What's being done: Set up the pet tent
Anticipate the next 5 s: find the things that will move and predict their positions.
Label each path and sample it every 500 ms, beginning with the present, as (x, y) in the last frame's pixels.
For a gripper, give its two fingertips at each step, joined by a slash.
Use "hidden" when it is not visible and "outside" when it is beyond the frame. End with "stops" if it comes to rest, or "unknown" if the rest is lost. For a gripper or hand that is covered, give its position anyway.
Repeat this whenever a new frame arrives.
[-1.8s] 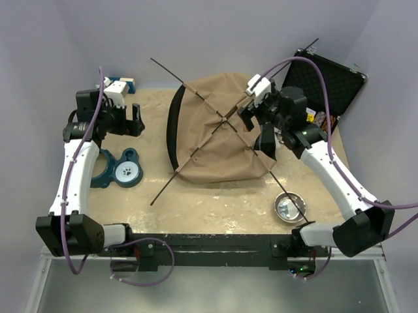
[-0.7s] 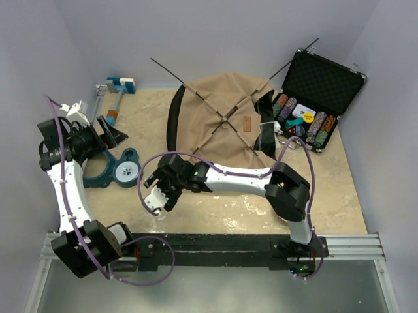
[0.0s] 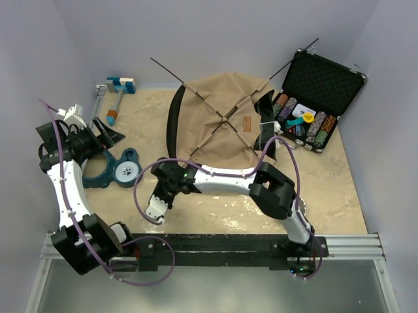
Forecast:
tan fabric pet tent with black poles: (222, 128) (222, 117) (222, 111) (222, 110) (223, 110) (223, 110) (222, 111) (224, 111) (225, 108) (224, 110) (223, 112)
robot's left gripper: (110, 143)/(123, 136) (110, 134)/(126, 134) (134, 137)/(146, 148) (156, 132)/(166, 146) (162, 122)/(168, 130) (165, 124)/(171, 133) (170, 134)/(170, 134) (165, 135)/(165, 135) (164, 134)/(164, 134) (163, 137)/(163, 137) (164, 141)/(164, 141)
robot's right gripper: (156, 195)/(154, 193) (143, 161)/(143, 161) (144, 110)/(144, 110) (155, 97)/(155, 96) (157, 96)/(157, 96) (158, 94)/(158, 93) (165, 98)/(165, 97) (176, 109)/(176, 109) (178, 114)/(178, 114) (175, 120)/(175, 119) (173, 125)/(173, 124)

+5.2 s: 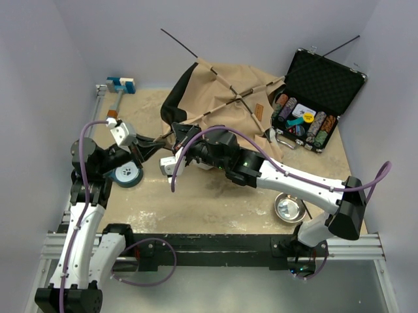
tan fabric pet tent with black poles: (223, 113) (223, 113) (223, 113) (223, 114) (223, 114) (223, 117) (224, 118) (225, 119) (226, 120) (229, 121) (232, 120)
robot's left gripper: (164, 142)/(164, 142) (165, 144)/(165, 144) (166, 144)/(166, 144) (167, 147)/(167, 147) (167, 148)/(168, 149) (169, 152)/(170, 154) (169, 152)/(171, 155) (172, 154)/(173, 154) (171, 157)/(172, 157) (177, 157)/(178, 160) (185, 161)/(186, 163)
robot's right gripper: (173, 125)/(173, 124) (173, 125)/(173, 125) (173, 126)/(173, 126) (174, 130)/(173, 130) (172, 133)/(172, 132) (171, 138)/(171, 138) (168, 143)/(168, 143) (171, 144)/(171, 143) (181, 138)/(180, 138) (182, 141)/(182, 140) (185, 144)/(184, 144)

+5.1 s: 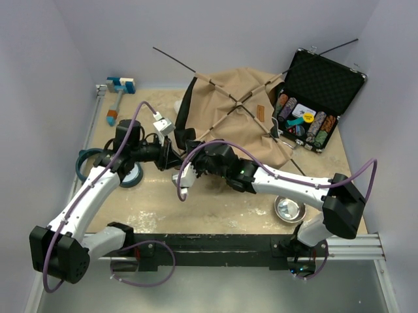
tan fabric pet tent with black poles: (233, 120) (231, 126) (231, 132) (230, 134) (231, 136) (231, 135) (233, 137) stops
robot's left gripper: (185, 161)/(186, 162) (178, 170)/(178, 170) (175, 170)/(175, 171) (175, 171)/(175, 172) (174, 171)/(174, 171) (173, 168)/(175, 173) (183, 137)/(189, 148) (228, 129)/(231, 135) (236, 126)/(239, 131) (239, 129)/(239, 129) (236, 131)/(238, 133)
robot's right gripper: (185, 144)/(185, 144) (189, 154)/(185, 135) (220, 123)/(230, 101) (235, 124)/(247, 106) (245, 119)/(246, 117) stops

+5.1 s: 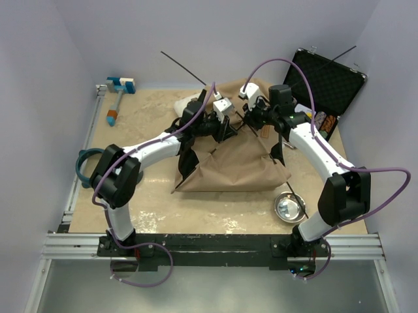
tan fabric pet tent with black poles: (234, 138) (230, 142) (225, 147) (224, 147) (223, 150) (225, 150) (226, 147) (226, 147) (223, 151) (222, 154) (221, 154)
robot's left gripper: (236, 131)/(238, 133) (230, 137)/(230, 137) (223, 144)/(223, 144) (223, 145)/(223, 145) (223, 147)/(223, 147) (219, 147)/(219, 147) (226, 143)/(228, 147) (228, 146)/(228, 146) (224, 149)/(224, 149) (224, 153)/(224, 153) (223, 153)/(223, 153)
robot's right gripper: (244, 119)/(244, 119) (242, 120)/(242, 120) (236, 114)/(247, 101) (233, 137)/(242, 123) (229, 138)/(233, 132) (232, 132)/(232, 132) (235, 129)/(235, 129) (236, 129)/(236, 129) (235, 131)/(238, 128) (238, 135)/(250, 121) (262, 109)/(279, 102)

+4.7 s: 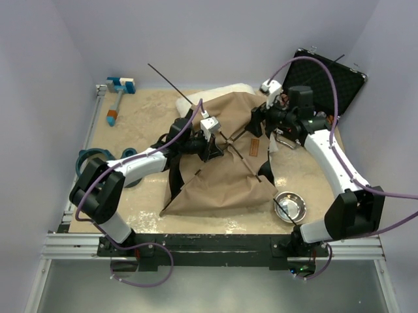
tan fabric pet tent with black poles: (222, 154) (221, 154) (218, 152) (213, 135) (209, 89) (197, 70) (189, 71) (193, 85) (190, 101) (186, 106) (185, 109)
robot's left gripper: (223, 154)/(223, 154) (223, 152)/(223, 152) (221, 154)/(221, 154) (213, 153)/(213, 153) (204, 107)/(210, 122) (191, 118)/(198, 141) (189, 135)/(194, 161) (182, 86)/(191, 121) (206, 45)/(207, 82) (189, 44)/(189, 77) (207, 48)/(207, 66)
robot's right gripper: (246, 127)/(260, 116) (264, 108)/(283, 104) (268, 102)/(278, 103) (264, 86)/(264, 86) (269, 34)/(269, 33) (244, 30)/(244, 29) (224, 24)/(224, 23) (207, 82)/(208, 81) (196, 110)/(197, 109) (191, 116)/(192, 115) (188, 120)/(188, 119)

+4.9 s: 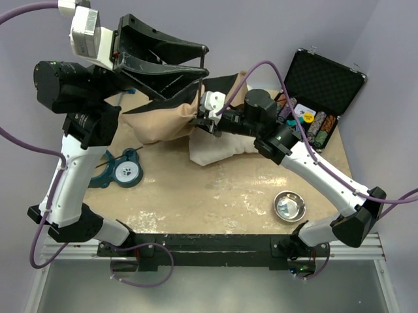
tan fabric pet tent with black poles: (185, 108) (185, 112) (183, 117) (182, 119) (182, 119) (182, 118) (183, 115) (185, 112) (189, 105) (190, 101) (188, 101)
robot's left gripper: (205, 47)/(205, 66) (208, 65)/(208, 65) (196, 132)/(196, 132) (194, 151)/(194, 151) (198, 152)/(198, 152) (198, 149)/(198, 149) (194, 154)/(194, 154) (185, 149)/(185, 149) (184, 133)/(184, 133) (179, 145)/(179, 145) (178, 145)/(178, 145)
robot's right gripper: (188, 119)/(188, 118) (187, 124)/(187, 123) (195, 150)/(198, 121) (211, 127)/(211, 99) (192, 142)/(186, 117) (181, 133)/(181, 133) (179, 135)/(179, 135) (178, 138)/(178, 138) (175, 122)/(175, 122) (175, 126)/(175, 126) (175, 128)/(175, 127)

